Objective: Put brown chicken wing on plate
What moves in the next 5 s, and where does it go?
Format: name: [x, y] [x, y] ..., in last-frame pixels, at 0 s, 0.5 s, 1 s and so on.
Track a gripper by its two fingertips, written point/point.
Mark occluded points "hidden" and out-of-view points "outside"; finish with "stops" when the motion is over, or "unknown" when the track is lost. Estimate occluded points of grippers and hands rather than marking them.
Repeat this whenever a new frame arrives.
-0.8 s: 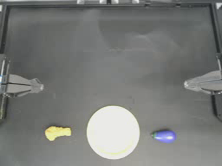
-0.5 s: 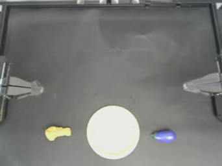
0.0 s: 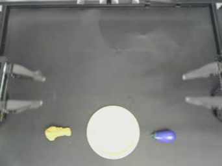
brown chicken wing: [58, 133] [58, 133] [58, 133] [58, 133] [58, 133] [58, 133] [58, 132] [58, 132] [64, 130] [83, 127] [100, 126]
left gripper: [45, 80]/[42, 103] [46, 81]/[42, 107] [47, 92]/[46, 117] [48, 104]/[49, 127] [52, 114]/[52, 137] [58, 121]/[55, 143] [58, 124]/[56, 143] [58, 126]/[56, 140] [63, 125]/[62, 135] [82, 122]/[81, 131] [100, 121]/[98, 132]

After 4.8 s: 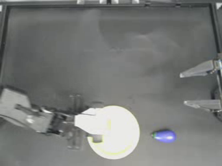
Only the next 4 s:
brown chicken wing: [98, 126] [102, 126] [106, 126] [110, 126] stops
left gripper: [97, 122]/[96, 131] [102, 120]/[101, 134] [107, 119]/[105, 136] [111, 117]/[109, 138] [113, 112]/[111, 135] [113, 106]/[111, 129] [103, 94]/[102, 117] [86, 88]/[85, 109] [74, 83]/[73, 105]

